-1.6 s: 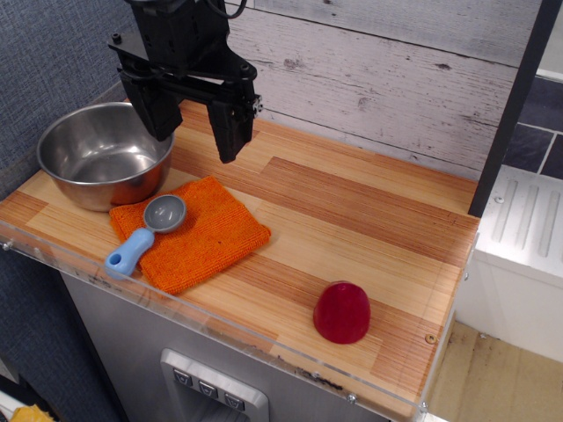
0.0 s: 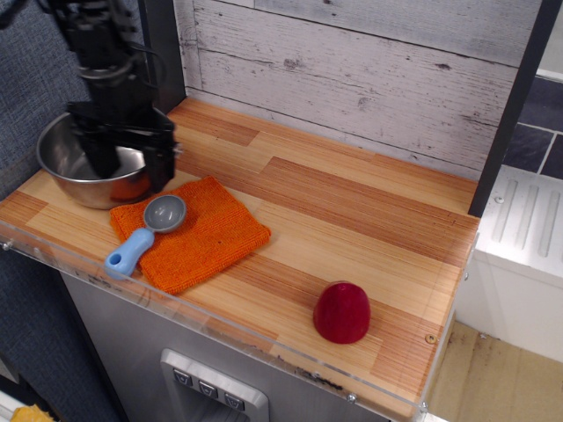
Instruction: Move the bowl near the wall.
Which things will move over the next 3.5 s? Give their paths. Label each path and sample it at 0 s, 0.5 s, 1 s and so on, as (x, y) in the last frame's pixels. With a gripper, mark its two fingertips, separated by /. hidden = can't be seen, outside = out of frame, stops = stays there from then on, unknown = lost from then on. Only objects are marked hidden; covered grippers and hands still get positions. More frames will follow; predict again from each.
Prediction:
stainless steel bowl: (106, 156) (100, 154) (91, 150) (182, 159) (312, 177) (389, 194) (395, 200) (395, 200)
black robot gripper: (106, 177)/(158, 192) (135, 172)/(161, 181) (138, 158)/(149, 164) (225, 167)/(237, 173) (352, 195)/(366, 202) (426, 225)/(445, 235) (374, 205)/(418, 218) (286, 131)/(361, 145)

